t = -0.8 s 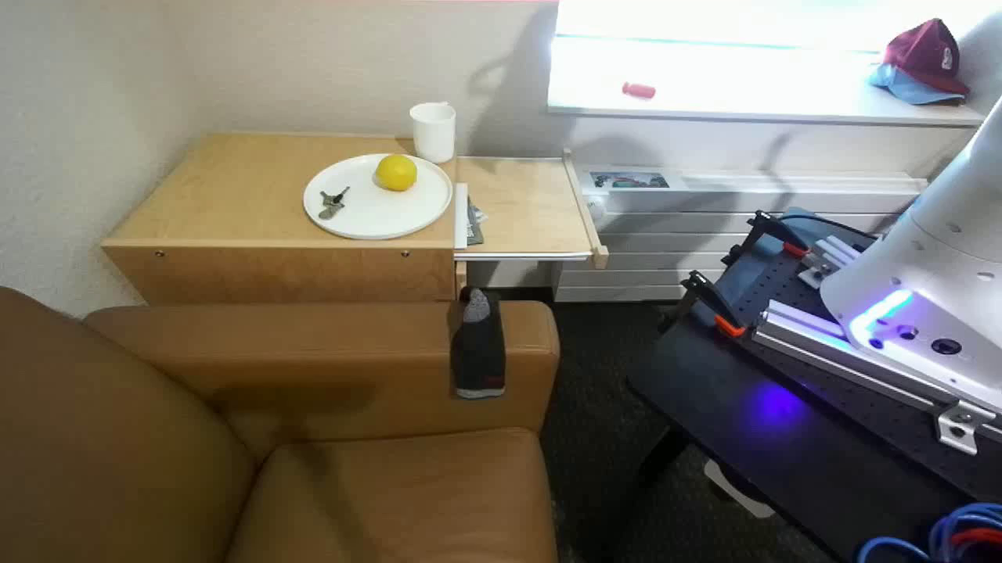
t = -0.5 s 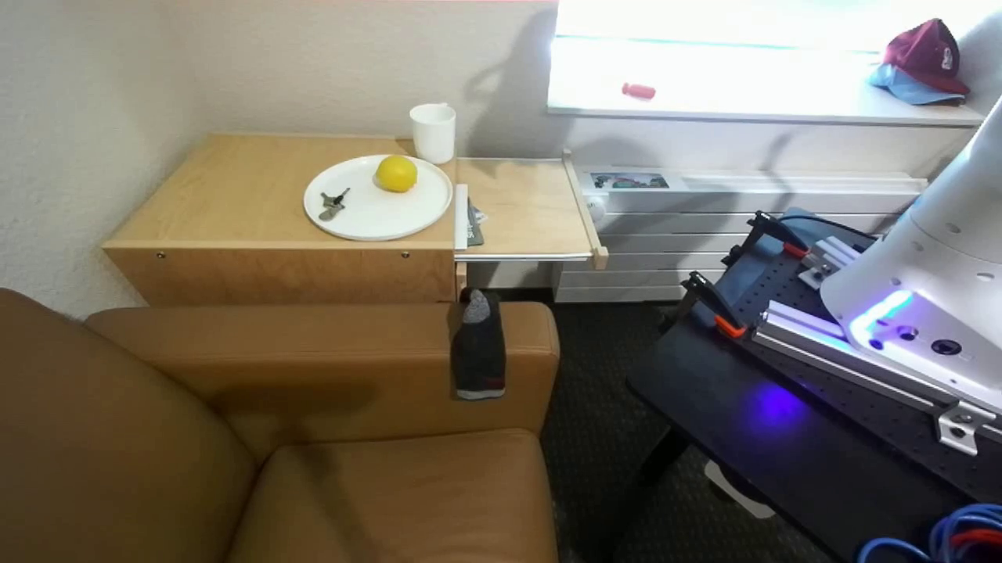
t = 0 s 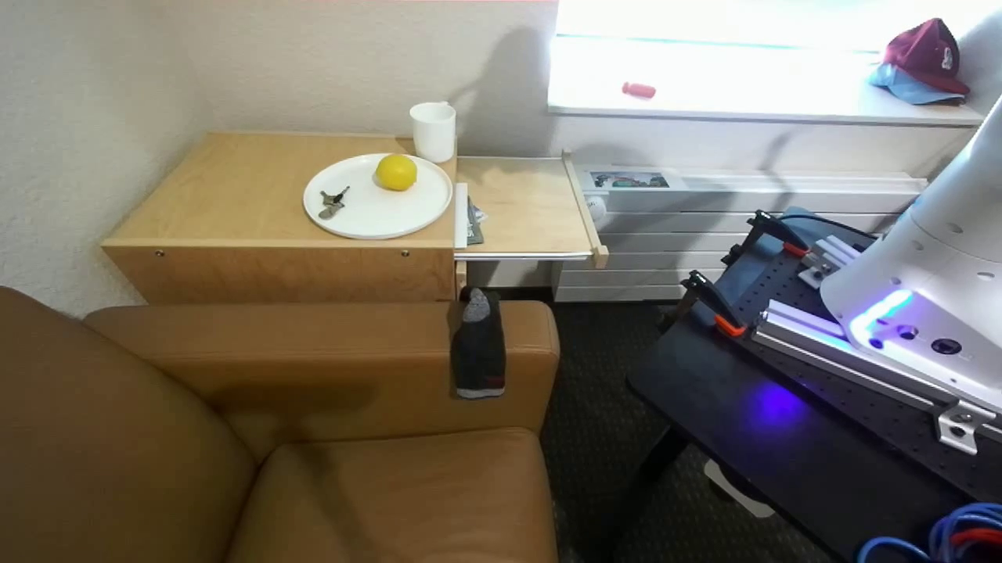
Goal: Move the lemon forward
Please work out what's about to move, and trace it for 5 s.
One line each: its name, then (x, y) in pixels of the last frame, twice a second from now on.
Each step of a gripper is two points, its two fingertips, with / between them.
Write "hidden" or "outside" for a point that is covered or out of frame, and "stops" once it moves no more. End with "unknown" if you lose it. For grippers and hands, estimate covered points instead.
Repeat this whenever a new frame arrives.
gripper: outside (666, 66)/(631, 80) (606, 108)/(556, 123) (591, 120)/(531, 135) (533, 89)/(459, 87) (538, 104)/(467, 98) (470, 136)/(412, 118) (450, 140)/(397, 120) (415, 156)/(382, 131) (401, 158)/(379, 130) (397, 169)/(393, 142)

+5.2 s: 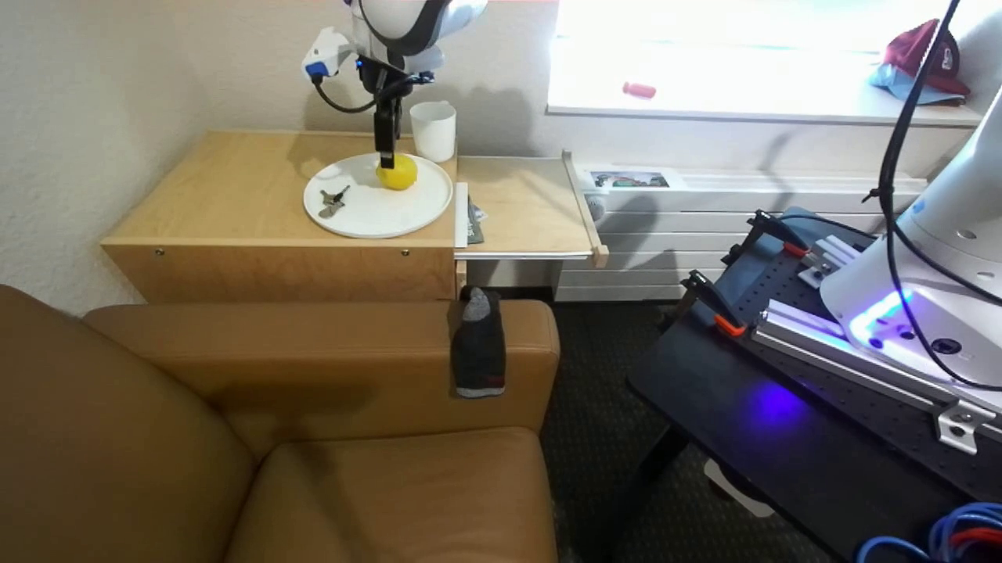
yellow lemon: (396, 172) (396, 172) (396, 172) (396, 172) (396, 172) (395, 173) (393, 175) (396, 156) (428, 115) (510, 117) (547, 149)
gripper: (389, 167)/(393, 140) (388, 155)/(401, 128) (405, 162)/(416, 137) (400, 173)/(412, 148) (400, 179)/(411, 154) (399, 191)/(411, 166) (391, 186)/(400, 167) (396, 180)/(403, 161) (421, 117)/(424, 102) (528, 114)/(524, 107) (548, 159)/(551, 149)

